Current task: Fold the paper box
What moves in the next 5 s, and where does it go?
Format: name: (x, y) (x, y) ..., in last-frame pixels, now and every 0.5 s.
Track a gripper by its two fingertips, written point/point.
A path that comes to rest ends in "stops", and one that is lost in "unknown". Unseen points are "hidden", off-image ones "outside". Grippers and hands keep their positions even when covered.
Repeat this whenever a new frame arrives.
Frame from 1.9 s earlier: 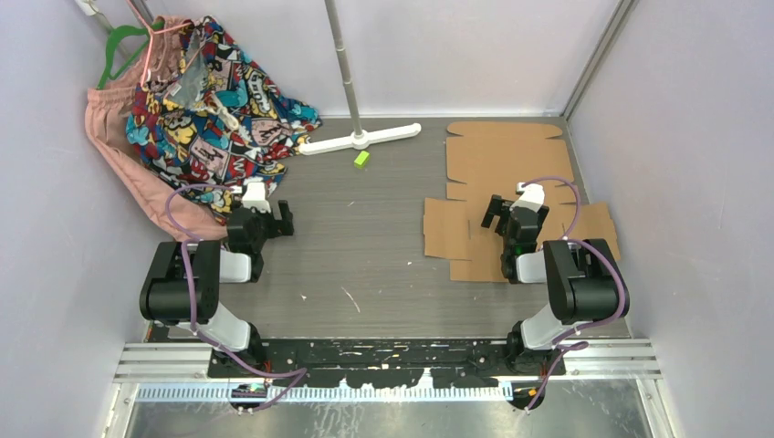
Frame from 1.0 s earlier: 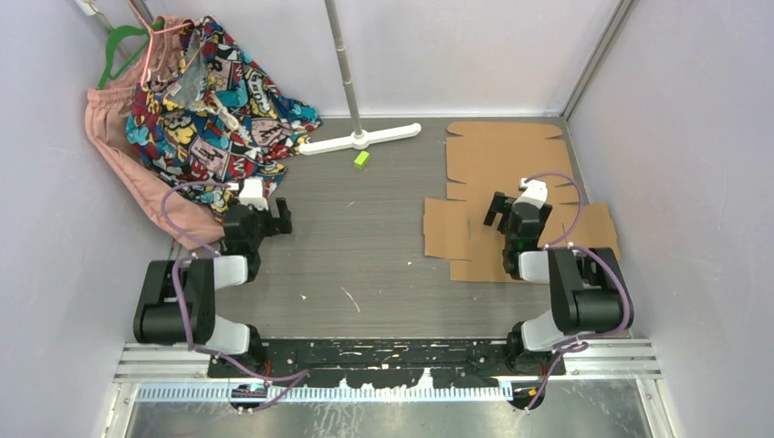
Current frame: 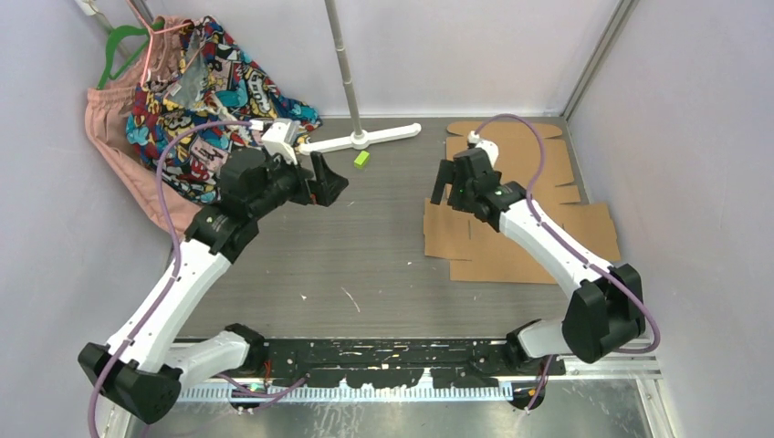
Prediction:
small green block: (362, 159) (362, 159) (362, 160) (361, 162) (360, 162) hidden (328, 197) (280, 235) (275, 253) stops
robot's left gripper: (313, 172)/(346, 178) (339, 183)/(365, 176) (343, 156)/(372, 153) (339, 158)/(368, 155) (350, 163)/(372, 164) (358, 162)/(365, 162) (321, 197)/(329, 197) (275, 237)/(283, 236) (266, 247)/(284, 242) (273, 208)/(311, 203) (333, 212)/(364, 210)
robot's right gripper: (440, 195)/(474, 202) (446, 202)/(481, 207) (443, 207)/(478, 211) (438, 214)/(472, 218) (434, 213)/(467, 216) (432, 214)/(466, 217) (428, 213)/(462, 216) (422, 220)/(456, 222) (428, 223)/(462, 224) (435, 218)/(471, 220) (446, 211)/(483, 218)

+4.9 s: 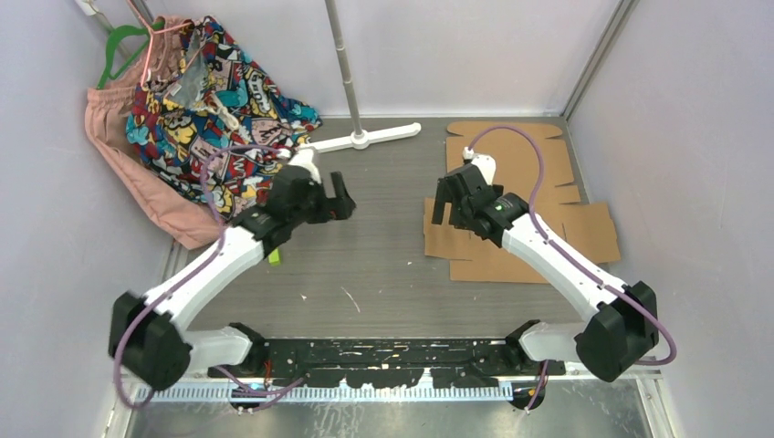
flat brown cardboard box blank: (515, 206) (515, 206) (516, 206) (521, 207) (505, 211) (460, 212) (426, 212) (423, 212) (426, 210) (433, 209) (443, 211)
robot's left gripper: (320, 206)/(353, 202) (394, 220)/(421, 225) (410, 223)/(436, 229) (428, 232)/(436, 234) (426, 230)/(427, 231) (371, 210)/(372, 210) (339, 213)/(339, 213) (339, 215)/(339, 215) (349, 209)/(350, 209) (366, 208)/(367, 209) (378, 210)/(379, 210)
robot's right gripper: (443, 214)/(479, 219) (454, 203)/(489, 215) (455, 204)/(489, 216) (453, 206)/(487, 218) (453, 208)/(488, 219) (454, 207)/(489, 219) (474, 220)/(505, 236) (488, 235)/(516, 256) (489, 244)/(513, 263) (495, 238)/(520, 261) (505, 245)/(528, 270)

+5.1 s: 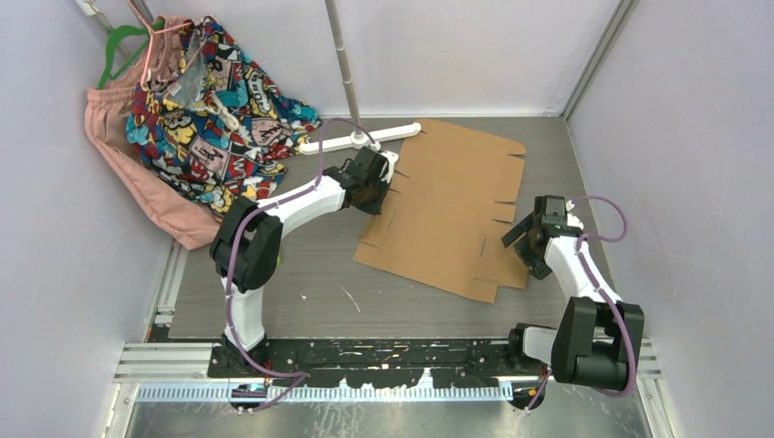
flat brown cardboard box blank: (446, 212) (443, 209) (448, 210) (450, 209) (452, 209) (452, 209) (458, 210) (479, 223) stops
robot's left gripper: (379, 210)/(380, 210) (378, 210)/(378, 210) (381, 205)/(381, 205) (389, 201)/(390, 202) (391, 201)/(392, 201) (390, 201)/(391, 201) (392, 201)/(392, 201) (404, 208)/(405, 209) (388, 175)/(403, 179) (402, 175)/(415, 178) (396, 166)/(408, 168)
robot's right gripper: (507, 247)/(529, 270) (515, 251)/(526, 263) (513, 247)/(524, 259) (507, 244)/(518, 255) (507, 246)/(509, 248) (509, 243)/(509, 243) (503, 235)/(503, 235) (495, 228)/(497, 229) (512, 214)/(527, 229) (541, 214)/(556, 236) (544, 218)/(558, 239)

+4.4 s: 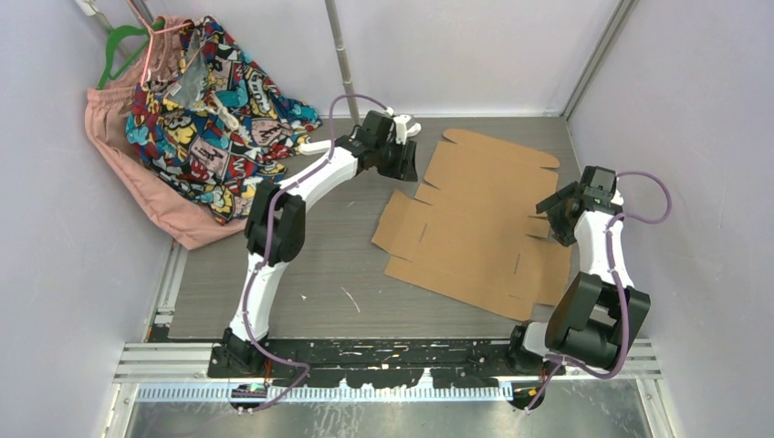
robot's left gripper: (403, 174)/(416, 177) (395, 165)/(407, 168) (398, 176)/(410, 178) (409, 176)/(420, 177) (416, 185)/(426, 187) (416, 189)/(424, 190) (418, 191)/(425, 192) (423, 194)/(426, 194) (417, 188)/(420, 188) (392, 182)/(402, 182) (387, 187)/(402, 186)

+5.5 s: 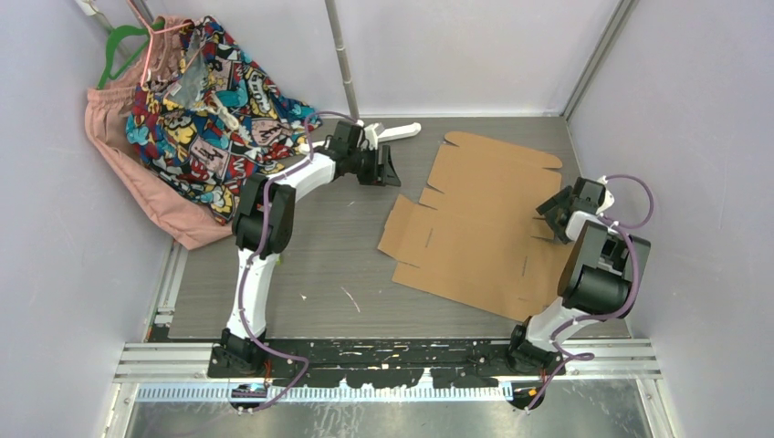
flat brown cardboard box blank: (481, 229) (468, 229) (451, 225) stops
robot's right gripper: (541, 213)/(556, 231) (531, 218)/(542, 230) (512, 218)/(521, 225) (502, 207)/(510, 212) (490, 204)/(499, 207) (479, 205)/(488, 208) (475, 207)/(484, 210) stops

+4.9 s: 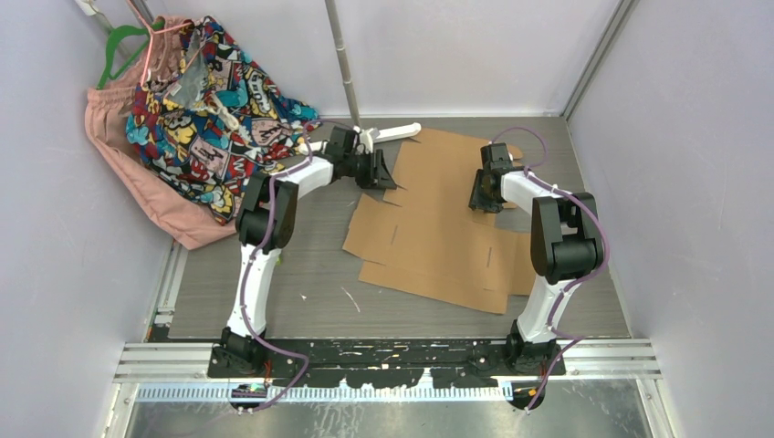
robot's left gripper: (390, 188)/(397, 187) (408, 196)/(416, 195) (410, 196)/(419, 197) (430, 196)/(440, 200) (402, 202)/(411, 204) (385, 186)/(385, 186) (372, 186)/(373, 186) (379, 194)/(381, 194) (391, 200)/(394, 200) (394, 201)/(402, 201) (396, 200)/(405, 201)

